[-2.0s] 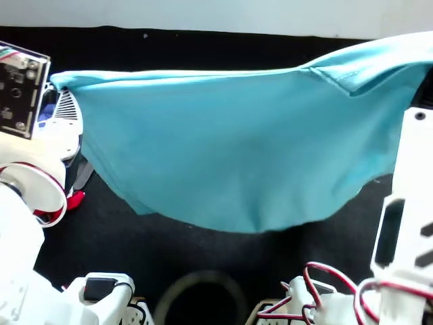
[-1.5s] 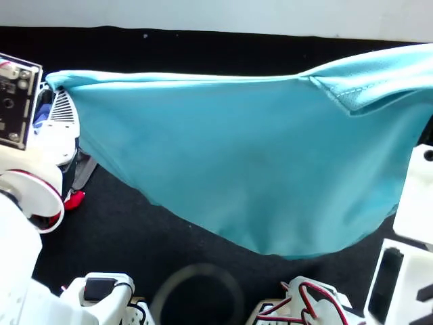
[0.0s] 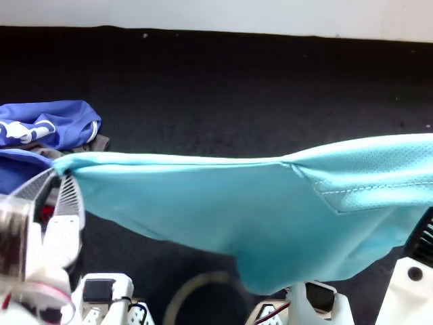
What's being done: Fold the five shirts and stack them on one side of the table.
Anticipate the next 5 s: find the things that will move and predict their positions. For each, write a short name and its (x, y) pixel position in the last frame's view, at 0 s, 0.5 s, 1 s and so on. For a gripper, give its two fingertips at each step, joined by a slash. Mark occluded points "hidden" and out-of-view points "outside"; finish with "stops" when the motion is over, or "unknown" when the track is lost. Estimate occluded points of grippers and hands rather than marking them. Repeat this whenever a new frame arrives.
turquoise T-shirt: (273, 204) (251, 209) (251, 170) (239, 161) (227, 176) (227, 178) (227, 177) (231, 175) (237, 178) (239, 200) (242, 200)
left gripper: (58, 168)/(68, 172) (35, 162)/(47, 164) (77, 117)/(87, 118) (118, 87)/(126, 89) (122, 109)/(129, 111) (122, 125)/(129, 126) (122, 127)/(129, 128) (124, 140)/(131, 142) (131, 161)/(137, 164) (154, 190)/(161, 192) (164, 190)/(171, 192)
right gripper: (430, 193)/(432, 200) (426, 193)/(432, 197) (407, 98)/(418, 98) (375, 57)/(395, 58) (311, 90)/(335, 91) (262, 105)/(281, 104) (257, 102)/(268, 101) (282, 92)/(290, 93) (314, 104)/(322, 106) (328, 201)/(336, 203) (340, 201)/(348, 204)

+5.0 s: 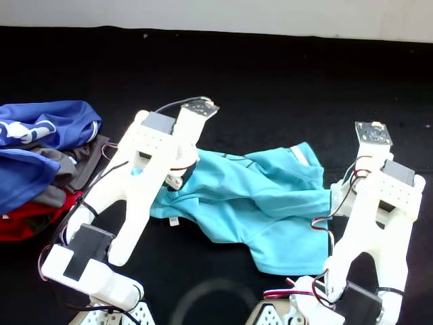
turquoise T-shirt: (242, 200) (242, 200) (242, 200) (243, 200) (256, 180) (269, 160) (286, 154) (266, 193) (267, 176) (260, 132) (253, 147)
left gripper: (164, 190)/(171, 192) (164, 190)/(171, 192) (164, 190)/(171, 192) (164, 190)/(171, 192) (148, 145)/(156, 148) (132, 100)/(140, 103) (104, 97)/(114, 100) (69, 145)/(81, 147) (97, 126)/(107, 128) (127, 79)/(135, 81) (142, 91)/(150, 92)
right gripper: (340, 201)/(348, 204) (328, 193)/(338, 195) (325, 202)/(334, 204) (336, 198)/(344, 200) (378, 138)/(384, 139) (419, 78)/(424, 79) (431, 76)/(432, 84) (432, 132)/(432, 142) (427, 73)/(432, 77) (410, 10)/(419, 12) (365, 54)/(373, 56)

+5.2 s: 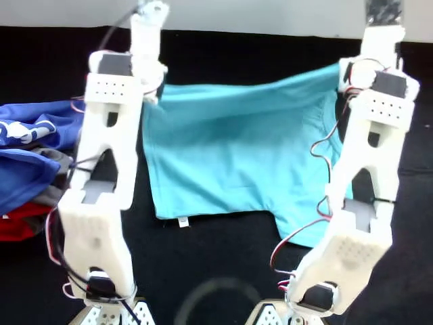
turquoise T-shirt: (250, 152) (253, 160) (256, 167) (259, 173) (261, 174) (262, 175) (264, 176) (263, 176) (261, 176) (258, 173) (256, 170)
left gripper: (148, 95)/(156, 97) (147, 124)/(154, 126) (145, 153)/(152, 155) (145, 178)/(152, 181) (149, 187)/(156, 190) (153, 196)/(160, 200) (156, 205)/(164, 209) (152, 199)/(167, 207) (140, 153)/(156, 158) (141, 145)/(153, 148) (141, 136)/(150, 138)
right gripper: (346, 71)/(354, 73) (350, 103)/(358, 105) (354, 135)/(362, 137) (358, 164)/(366, 166) (360, 179)/(368, 182) (362, 194)/(369, 197) (363, 208)/(371, 212) (361, 206)/(374, 213) (361, 173)/(377, 180) (335, 149)/(349, 153) (319, 127)/(331, 129)

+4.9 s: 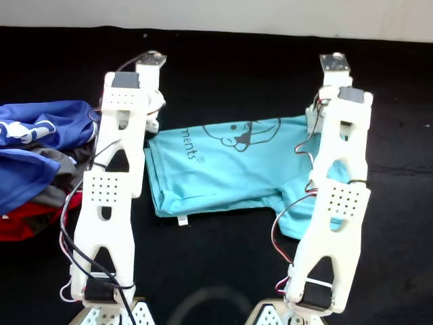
left gripper: (142, 138)/(151, 139) (137, 129)/(146, 131) (153, 174)/(165, 178) (154, 201)/(163, 204) (156, 196)/(165, 199) (153, 200)/(162, 205) (148, 196)/(157, 200) (149, 200)/(157, 204) stops
right gripper: (315, 130)/(327, 132) (335, 114)/(345, 116) (343, 135)/(355, 139) (327, 186)/(339, 190) (320, 214)/(333, 216) (319, 222)/(332, 223) (321, 220)/(333, 219) (326, 215)/(335, 213) (331, 211)/(339, 209) stops

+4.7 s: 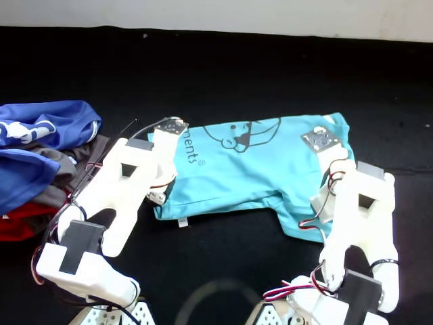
right gripper: (329, 216)/(338, 214) (329, 213)/(338, 211) (325, 210)/(336, 208) (321, 207)/(334, 204) (313, 205)/(328, 202) (290, 213)/(305, 208) (291, 212)/(303, 208) (292, 211)/(302, 208) (299, 198)/(307, 196) (300, 204)/(308, 202) (296, 217)/(308, 215)

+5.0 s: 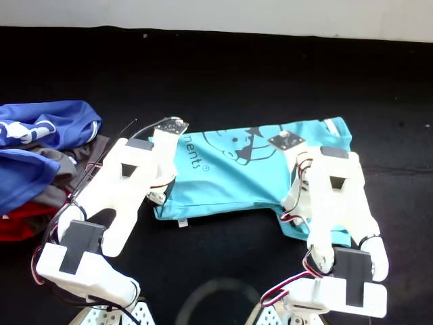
turquoise T-shirt: (260, 175) (260, 175) (258, 175) (252, 175) (248, 175) (248, 175) (249, 175) (249, 176) stops
left gripper: (149, 200)/(157, 204) (164, 182)/(172, 186) (166, 194)/(175, 198) (166, 186)/(175, 189) (167, 181)/(175, 184) (167, 180)/(175, 183) (167, 179)/(175, 183) (166, 178)/(174, 181) (166, 178)/(174, 181) (160, 198)/(168, 201) (158, 200)/(166, 204)
right gripper: (296, 217)/(308, 215) (308, 216)/(323, 215) (327, 225)/(339, 230) (335, 222)/(346, 227) (335, 221)/(346, 226) (328, 222)/(338, 226) (332, 223)/(340, 226) (341, 225)/(349, 228) (349, 228)/(357, 232) (345, 225)/(355, 229) (343, 219)/(354, 224)

